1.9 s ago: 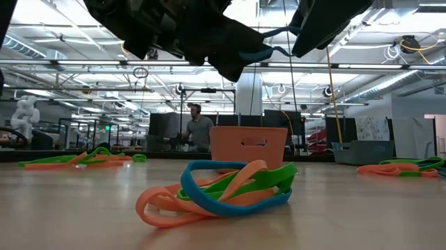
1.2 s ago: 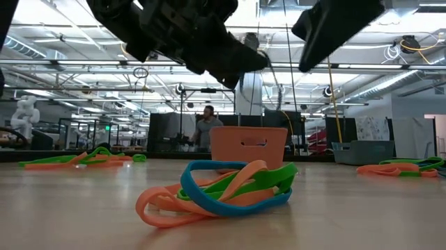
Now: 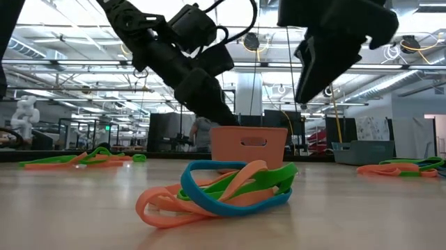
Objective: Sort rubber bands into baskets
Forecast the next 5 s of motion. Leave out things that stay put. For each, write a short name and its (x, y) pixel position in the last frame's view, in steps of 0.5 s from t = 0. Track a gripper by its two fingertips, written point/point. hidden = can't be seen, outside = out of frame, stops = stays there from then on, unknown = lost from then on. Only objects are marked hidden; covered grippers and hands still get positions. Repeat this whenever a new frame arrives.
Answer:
blue rubber band: (235, 188) (235, 188) (235, 188) (235, 188) (235, 188) (235, 190) (234, 193) (234, 197) (234, 197) (233, 197) (240, 195)
robot's left gripper: (240, 128)/(239, 128) (209, 84)/(204, 79) (204, 61)/(187, 45) (218, 108)/(207, 75) (235, 145)/(240, 123) (213, 159)/(216, 141) (214, 165)/(220, 147) (209, 185)/(215, 173) (217, 183)/(225, 173) (210, 190)/(216, 180) (228, 169)/(231, 149)
robot's right gripper: (301, 103)/(297, 102) (293, 93)/(289, 96) (263, 90)/(255, 91) (301, 116)/(283, 117) (385, 96)/(344, 103) (388, 92)/(346, 99) stops

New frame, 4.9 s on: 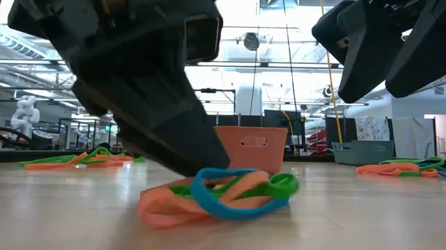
blue rubber band: (238, 194) (248, 195) (243, 195) (242, 195) (245, 196) (251, 198) stops
orange rubber band: (204, 201) (213, 204) (209, 203) (209, 202) (210, 203) (212, 205) stops
green rubber band: (237, 188) (243, 193) (241, 191) (241, 191) (242, 192) stops
robot's left gripper: (218, 181)/(222, 166) (231, 166)/(235, 145) (239, 166)/(248, 144) (245, 165)/(258, 146) (248, 196)/(263, 181) (258, 185)/(273, 165) (265, 180)/(280, 158) (271, 171)/(286, 145) (261, 180)/(277, 154) (265, 176)/(277, 157) (265, 176)/(277, 157)
robot's right gripper: (385, 93)/(345, 99) (385, 93)/(345, 99) (386, 93)/(345, 99) (385, 93)/(345, 99) (386, 93)/(345, 99) (386, 93)/(345, 99) (386, 93)/(345, 99) (386, 93)/(345, 99) (386, 93)/(345, 99) (357, 91)/(327, 95) (355, 90)/(326, 95)

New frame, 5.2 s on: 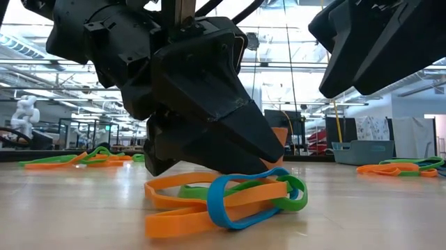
blue rubber band: (251, 199) (301, 204) (283, 152) (256, 71) (249, 106) (245, 131) (244, 136) hidden hidden hidden hidden
orange rubber band: (213, 205) (243, 196) (240, 196) (252, 194) (248, 194) stops
green rubber band: (245, 193) (288, 191) (275, 181) (246, 183) stops
robot's left gripper: (265, 176)/(277, 157) (347, 183)/(366, 166) (310, 93)/(310, 93) (246, 41)/(246, 41) (251, 90)/(251, 90) (237, 117)/(237, 117) (234, 118)/(239, 116) (233, 121)/(241, 114) (227, 66)/(235, 51) (168, 43)/(168, 24) (55, 29)/(37, 2)

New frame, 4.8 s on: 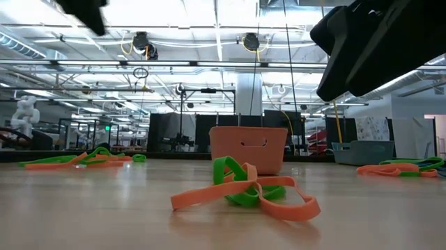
blue rubber band: (433, 169) (433, 169) (433, 169) (433, 169) (433, 169) (423, 158) (396, 129) (370, 99) (296, 86) (255, 125) hidden
robot's left gripper: (105, 36)/(96, 16) (89, 21)/(80, 2) (142, 111)/(140, 112) (174, 21)/(167, 6) (197, 29)/(194, 19) (198, 30)/(192, 21) (197, 30)/(192, 21) (197, 28)/(191, 19) (199, 42)/(192, 35) (201, 52)/(195, 46) (200, 62)/(194, 56)
robot's right gripper: (347, 92)/(322, 97) (374, 94)/(355, 96) (417, 98)/(413, 94) outside outside outside (425, 140)/(425, 140) (384, 83)/(384, 83) (293, 70)/(293, 70) (249, 125)/(249, 125) (231, 127)/(231, 129)

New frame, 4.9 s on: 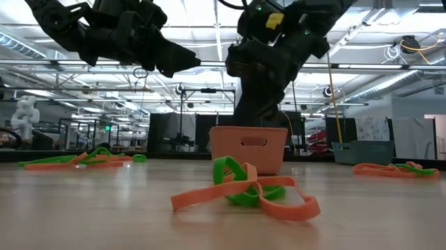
blue rubber band: (400, 168) (400, 168) (400, 168) (400, 168) (400, 168) (400, 168) (398, 165) (390, 149) (381, 133) (333, 95) (254, 76)
green rubber band: (415, 170) (415, 170) (415, 170) (415, 170) (415, 170) (415, 170) (414, 170) (408, 169) (403, 168) stops
orange rubber band: (410, 167) (410, 167) (410, 167) (410, 167) (410, 167) (410, 167) (402, 167) (366, 167) (330, 167) (308, 167) (308, 167)
robot's left gripper: (200, 62)/(194, 56) (200, 62)/(194, 56) (200, 62)/(194, 56) (197, 72)/(190, 66) (198, 67)/(192, 61) stops
robot's right gripper: (231, 128)/(231, 129) (230, 125)/(232, 131) (286, 128)/(284, 135) (360, 142)/(358, 142) (397, 161)/(401, 160) (393, 159)/(396, 160) (395, 168)/(396, 167) (393, 165)/(394, 165) (361, 119)/(361, 119) (323, 82)/(323, 82) (251, 69)/(251, 69)

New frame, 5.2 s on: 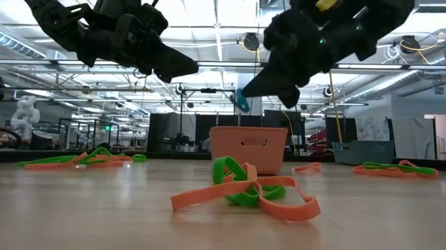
blue rubber band: (240, 101) (238, 117) hidden hidden hidden hidden hidden hidden hidden hidden hidden
robot's left gripper: (197, 69)/(191, 63) (201, 85)/(195, 79) (208, 80)/(204, 74) (188, 95)/(189, 82) (188, 40)/(183, 19) (173, 105)/(174, 98) (135, 143)/(142, 142) (113, 151)/(121, 151) (104, 157)/(111, 158) (112, 158)/(118, 159) (121, 163)/(123, 164)
robot's right gripper: (242, 94)/(242, 94) (238, 97)/(238, 97) (240, 104)/(239, 104) (270, 61)/(267, 62) (306, 25)/(303, 31) (321, 34)/(316, 41) (317, 36)/(313, 43) stops

